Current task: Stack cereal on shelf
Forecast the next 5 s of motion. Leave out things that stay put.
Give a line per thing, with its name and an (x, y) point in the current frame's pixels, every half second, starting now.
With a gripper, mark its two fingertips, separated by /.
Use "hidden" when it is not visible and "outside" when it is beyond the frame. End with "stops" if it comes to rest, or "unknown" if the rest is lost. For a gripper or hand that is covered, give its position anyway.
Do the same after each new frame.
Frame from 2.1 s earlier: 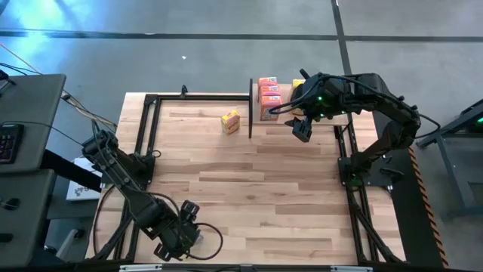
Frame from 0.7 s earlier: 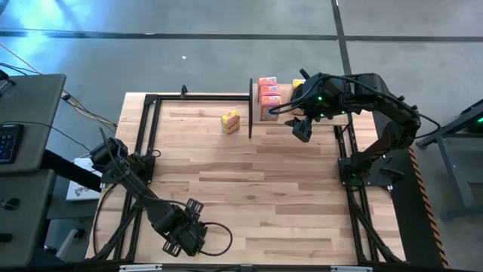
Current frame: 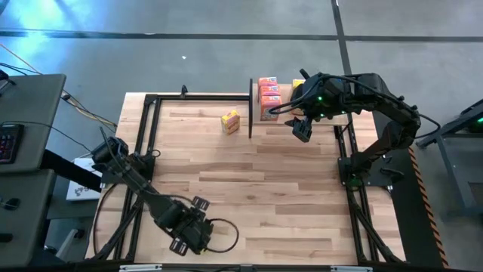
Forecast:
blue cereal box: hidden (219, 213) (239, 185) (248, 172) (251, 163) (255, 159) (264, 155) (266, 152) (267, 152) (273, 150) (278, 147)
robot's left gripper: (200, 223)/(195, 233) (221, 201)/(218, 211) (235, 179)/(233, 189) (243, 162)/(242, 172) (243, 155)/(243, 165) (244, 152)/(244, 162) (257, 147)/(256, 157) (258, 144)/(257, 154) (259, 144)/(258, 154) (263, 142)/(263, 153) (269, 140)/(269, 150)
robot's right gripper: (286, 123)/(292, 108) (286, 123)/(292, 108) (286, 123)/(292, 108) (285, 122)/(291, 107) (285, 123)/(290, 107) (281, 147)/(280, 129) (280, 155)/(277, 137) (303, 145)/(302, 126) (296, 150)/(297, 132) (278, 152)/(279, 134) (277, 154)/(277, 136)

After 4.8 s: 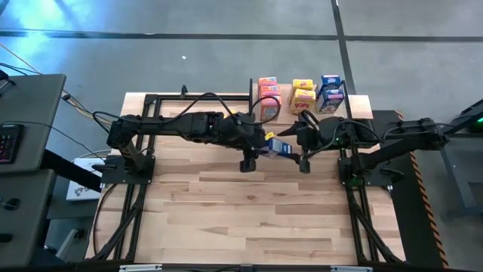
blue cereal box: (277, 148) (281, 147) (281, 147) (281, 146) (282, 144) (291, 136) (310, 128) (318, 130) stops
robot's left gripper: (267, 141)/(267, 151) (271, 139)/(272, 149) (272, 139)/(272, 149) (272, 139)/(272, 149) (272, 137)/(272, 151) (269, 124)/(271, 139) (255, 121)/(257, 135) (246, 123)/(249, 137) (227, 130)/(230, 143) (207, 136)/(210, 147) (199, 140)/(201, 152)
robot's right gripper: (277, 153)/(278, 135) (277, 154)/(277, 137) (276, 151)/(276, 140) (276, 150)/(276, 141) (276, 150)/(276, 141) (288, 140)/(289, 131) (311, 130)/(314, 123) (317, 131)/(320, 124) stops

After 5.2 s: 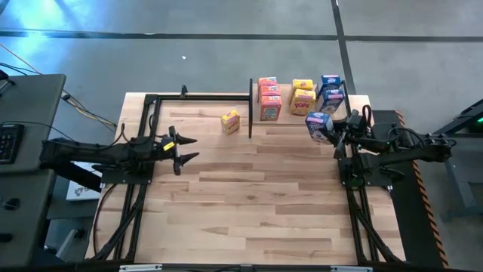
blue cereal box: (321, 127) (321, 127) (322, 125) (325, 123) (329, 123) (331, 120) (327, 118) stops
robot's right gripper: (319, 128)/(322, 122) (319, 128)/(322, 122) (320, 126)/(324, 119) (319, 127)/(323, 119) (324, 126)/(327, 119) (330, 122)/(334, 116) (324, 118)/(330, 113) stops

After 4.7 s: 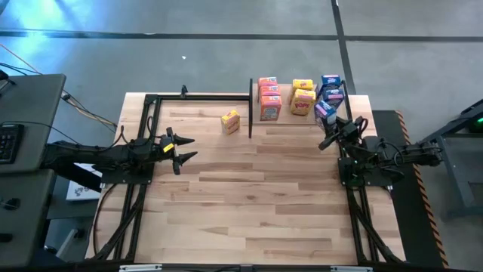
blue cereal box: (325, 116) (325, 115) (328, 115) (330, 118) (332, 120) (328, 125) (317, 137) (307, 149) (300, 154) (296, 155) (296, 157)
robot's right gripper: (322, 118)/(328, 114) (321, 118)/(328, 114) (323, 117)/(330, 113) (324, 117)/(334, 112) (325, 116)/(335, 111) (325, 116)/(332, 113) (312, 128)/(317, 123) (298, 152)/(300, 146) (291, 154)/(294, 148) (288, 157)/(291, 151) (287, 160)/(292, 151)

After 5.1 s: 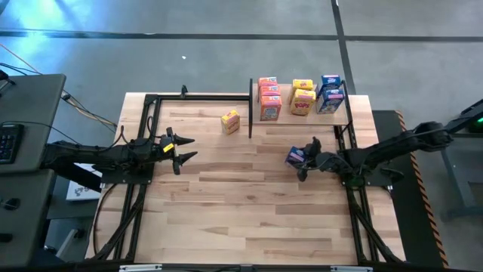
blue cereal box: (297, 158) (297, 158) (297, 158) (297, 158) (296, 158) (296, 159) (300, 157) (303, 155) (308, 140) (315, 129) (319, 120)
robot's right gripper: (287, 161)/(292, 151) (291, 157)/(296, 147) (295, 151)/(300, 141) (295, 155)/(302, 144) (294, 160)/(301, 150) (296, 162)/(303, 152) (298, 161)/(302, 154) (304, 160)/(308, 154) (312, 142)/(314, 135) (322, 131)/(325, 123) (327, 123)/(329, 115)

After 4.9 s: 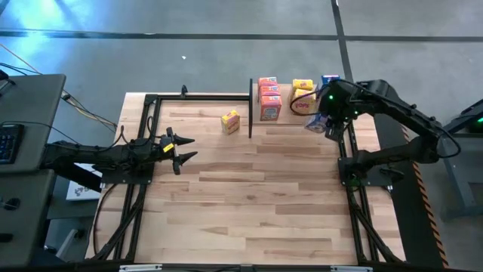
blue cereal box: (318, 122) (323, 113) (325, 111) (327, 110) stops
robot's right gripper: (326, 124)/(328, 117) (330, 118)/(332, 110) (331, 116)/(333, 108) (332, 115)/(335, 105) (331, 114)/(334, 103) (333, 112)/(336, 102) (333, 112)/(336, 102) (331, 112)/(335, 102) (332, 112)/(337, 99) (336, 111)/(343, 98) (322, 110)/(330, 98)

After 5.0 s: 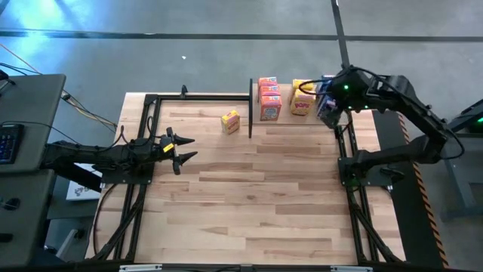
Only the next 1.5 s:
robot's right gripper: (322, 110)/(330, 98) (306, 116)/(317, 108) (304, 122)/(317, 114) (314, 138)/(325, 129)

